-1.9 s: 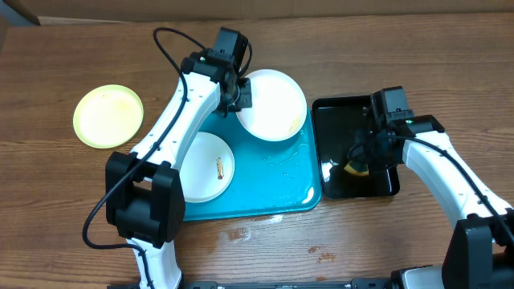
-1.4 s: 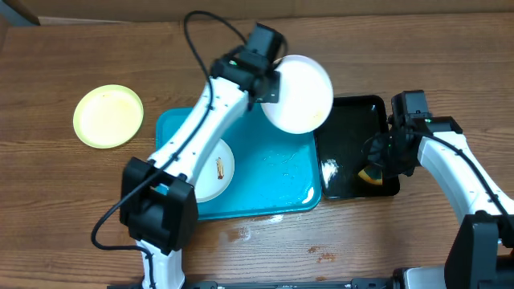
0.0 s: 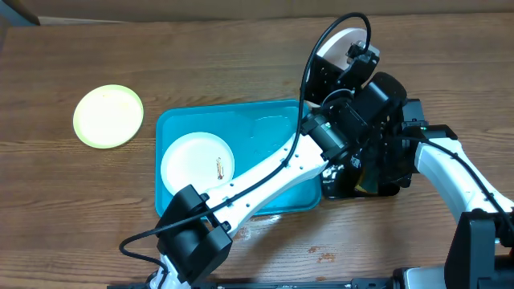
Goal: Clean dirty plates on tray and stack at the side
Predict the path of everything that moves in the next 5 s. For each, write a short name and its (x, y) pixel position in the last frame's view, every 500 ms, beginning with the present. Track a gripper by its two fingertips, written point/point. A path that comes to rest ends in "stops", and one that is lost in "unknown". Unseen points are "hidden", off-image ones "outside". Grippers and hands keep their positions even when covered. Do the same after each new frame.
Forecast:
pale pinkish-white plate: (341, 63) (317, 90) (293, 118) (272, 134) (268, 132) (273, 133) stops
yellow and green sponge: (368, 181) (368, 181) (367, 181) (366, 181) (362, 175) (361, 175) (339, 159) (312, 140) (284, 120) (279, 116) (282, 113)
robot's left gripper: (312, 59)/(313, 59) (282, 100)/(282, 100) (246, 113)/(246, 113) (236, 127)/(236, 127) (234, 125)/(234, 125) (238, 129)/(238, 129) stops
robot's right gripper: (352, 163)/(386, 176) (353, 164)/(385, 176) (351, 164)/(379, 174) (348, 162)/(368, 168) (354, 159)/(358, 160) (350, 163)/(366, 169) (361, 170)/(363, 170) (345, 117)/(346, 117) (286, 123)/(286, 123) (283, 115)/(283, 115) (285, 108)/(285, 108)

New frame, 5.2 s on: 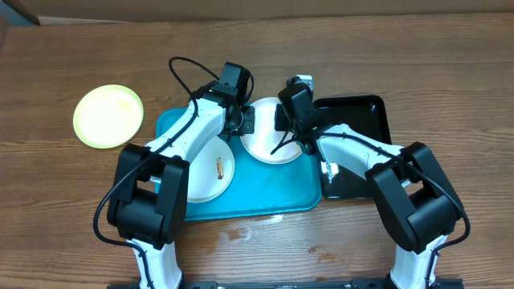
yellow and green sponge: (285, 113) (285, 126) (288, 129) (288, 116) (276, 119) (276, 129) (273, 135) (269, 140) (276, 141) (291, 120) (328, 118)
robot's right gripper: (290, 110)/(290, 110) (287, 128)/(287, 128) (287, 141)/(287, 141) (290, 114)/(290, 114) (277, 120)/(277, 120) (277, 133)/(278, 133) (286, 120)/(286, 120) (266, 138)/(266, 138) (277, 145)/(277, 145) (294, 124)/(295, 124) (330, 114)/(331, 114)

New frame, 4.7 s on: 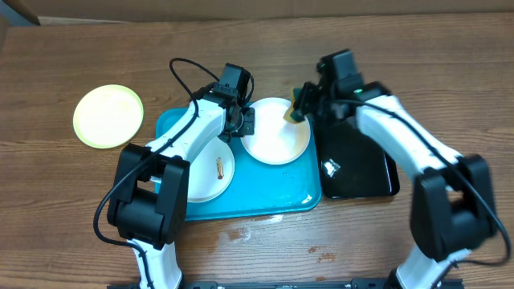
pale pinkish-white plate: (275, 131) (270, 126) (271, 108) (308, 104) (336, 101) (354, 78) (353, 73) (318, 75) (222, 73) (127, 71) (116, 96)
yellow and green sponge: (296, 107) (349, 126) (387, 133) (395, 137) (395, 139) (399, 142) (401, 144) (392, 144) (365, 144) (338, 144) (340, 150)
robot's left gripper: (240, 128)/(240, 128) (235, 120)/(235, 120) (235, 100)/(235, 100) (274, 93)/(274, 93) (307, 85)/(307, 85) (327, 74)/(327, 74) (329, 71)/(329, 71) (328, 82)/(328, 82) (228, 57)/(228, 57) (88, 95)/(88, 95) (82, 130)/(82, 130)
robot's right gripper: (299, 107)/(299, 107) (352, 126)/(352, 126) (389, 132)/(390, 132) (396, 136)/(397, 136) (396, 138)/(397, 138) (401, 140)/(402, 141) (401, 140)/(402, 140) (399, 139)/(400, 139) (357, 134)/(358, 134) (339, 144)/(339, 144) (340, 146)/(341, 146)

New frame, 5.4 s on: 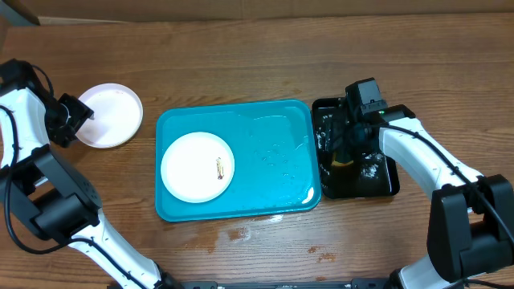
white plate with brown streak: (198, 167) (198, 167) (198, 167) (198, 167) (198, 167) (198, 167) (198, 167) (198, 167) (198, 167) (202, 164) (226, 152)
robot's left gripper: (79, 137)/(94, 119) (127, 124)/(140, 109) (157, 129)/(171, 119) (172, 131)/(187, 123) (170, 126)/(188, 120) (168, 153)/(186, 146) (168, 161)/(189, 154) (161, 175)/(181, 168) (151, 179)/(169, 171) (160, 184)/(174, 177) (197, 165)/(208, 159)
robot's right gripper: (328, 142)/(352, 143) (330, 137)/(354, 137) (342, 134)/(343, 134) (332, 151)/(354, 153) (343, 160)/(345, 160) (331, 134)/(356, 136) (341, 133)/(347, 133) (327, 136)/(361, 140) stops

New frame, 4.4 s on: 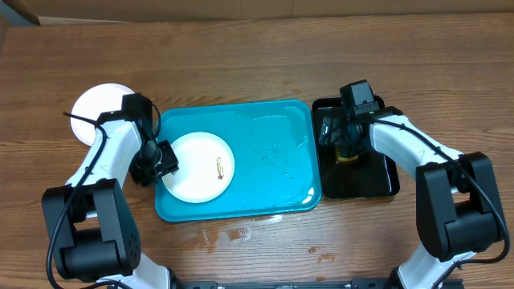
white plate with brown streak: (198, 167) (222, 154) (246, 142) (255, 136) (254, 137) (253, 143) (253, 150) stops
robot's left gripper: (157, 182)/(172, 174) (186, 172)/(197, 167) (220, 151)/(234, 146) (214, 128)/(228, 125) (215, 135)/(225, 133) (217, 152)/(217, 152) (213, 162)/(222, 160) stops
robot's right gripper: (327, 136)/(361, 140) (327, 136)/(361, 140) (327, 136)/(361, 140) (327, 136)/(361, 140) (327, 136)/(361, 140) (327, 136)/(361, 140) (324, 133)/(358, 137) (322, 131)/(357, 131) (332, 143)/(358, 144) (335, 154)/(358, 156) (344, 160)/(356, 162)

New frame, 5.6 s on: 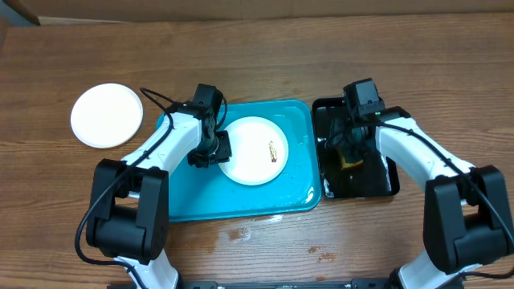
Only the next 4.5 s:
yellow and green sponge: (350, 157) (348, 153) (346, 150) (345, 151) (345, 151) (347, 154) (349, 154) (345, 150) (348, 155) (352, 139)
robot's right gripper: (334, 137)/(355, 138) (340, 134)/(342, 134) (334, 139)/(355, 140) (337, 143)/(349, 143) (345, 156)/(351, 156) (336, 146)/(355, 147) (340, 140)/(345, 140) (335, 139)/(351, 140) (347, 145)/(348, 145) (352, 128)/(352, 128)

